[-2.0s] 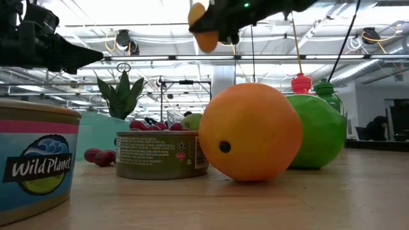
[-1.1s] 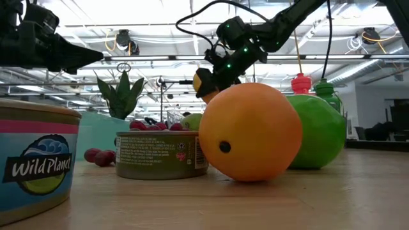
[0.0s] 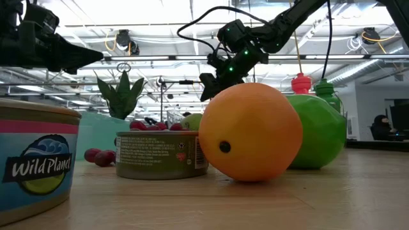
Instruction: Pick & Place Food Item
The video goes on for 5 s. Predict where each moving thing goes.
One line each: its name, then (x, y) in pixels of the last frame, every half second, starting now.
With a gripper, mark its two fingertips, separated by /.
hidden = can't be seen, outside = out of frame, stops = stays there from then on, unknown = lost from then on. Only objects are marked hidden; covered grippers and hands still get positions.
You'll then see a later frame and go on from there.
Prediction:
robot's left gripper: (104, 55)/(103, 54) (104, 55)/(103, 54) (104, 55)/(103, 55) (104, 55)/(103, 54) (104, 55)/(103, 54) (102, 41)/(100, 39) (101, 37)/(100, 34) (109, 8)/outside (67, 30)/outside outside outside
robot's right gripper: (203, 108)/(214, 107) (211, 77)/(220, 76) (264, 52)/(270, 51) (287, 74)/(292, 74) (289, 61)/(289, 63) (300, 59)/(299, 60) stops

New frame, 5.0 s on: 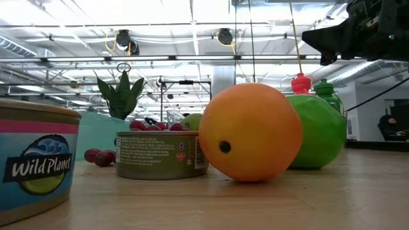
robot's left gripper: outside outside outside outside outside outside outside (24, 89)/(24, 89) outside outside outside

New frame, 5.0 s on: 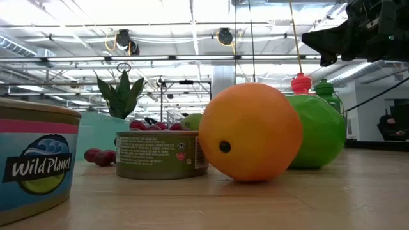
gold metal food can: hidden hidden hidden hidden hidden hidden (34, 46) (87, 62) (103, 89) (89, 125) (88, 133)
robot's left gripper: outside outside outside outside outside outside (28, 46)/(35, 33) (82, 60)/(87, 64) (97, 83)/(100, 94) (77, 112)/(78, 126) (75, 125)/(76, 142)

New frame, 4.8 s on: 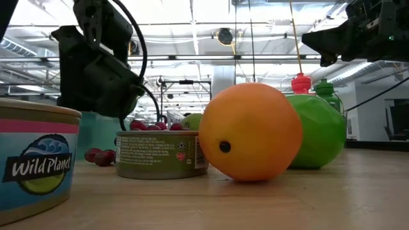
olive green tuna can: (162, 155) (162, 155) (162, 155) (162, 155) (162, 155) (162, 155) (162, 155) (162, 155) (162, 155) (166, 154) (174, 153)
robot's left gripper: (77, 126)/(77, 140) (69, 125)/(70, 147) (67, 126)/(68, 148) (74, 101)/(85, 112) (95, 90)/(110, 85) (159, 33)/outside (209, 3)/outside outside (185, 80)/(167, 54) (189, 121)/(158, 136) (190, 118)/(160, 126)

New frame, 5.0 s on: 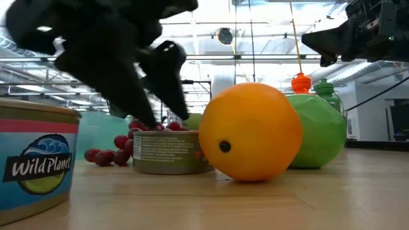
olive green tuna can: (174, 153) (182, 151) (183, 151) (183, 151) (183, 151) (183, 151) (183, 151) (183, 151) (181, 152) (181, 152) (188, 150)
robot's left gripper: (190, 118)/(160, 126) (196, 124)/(188, 127) (200, 122)/(192, 126) (224, 107)/(231, 90) (214, 118)/(220, 98) (209, 113)/(226, 100) (207, 117)/(225, 102) (194, 125)/(197, 122) (197, 123)/(186, 128) (196, 123)/(178, 116) (194, 145)/(179, 169)

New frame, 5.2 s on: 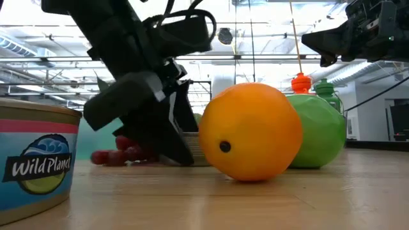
olive green tuna can: (191, 149) (194, 149) (199, 148) (194, 149) (194, 149) (193, 149) (164, 151) (108, 155) (72, 157) (79, 157) (116, 157)
robot's left gripper: (193, 139)/(184, 166) (193, 142)/(190, 153) (192, 148)/(192, 148) (201, 94)/(201, 94) (209, 119)/(213, 115) (209, 135)/(215, 126) (184, 142)/(177, 144) (120, 143)/(86, 123) (57, 117)/(41, 99) (51, 157)/(47, 154) (79, 177)/(83, 170)

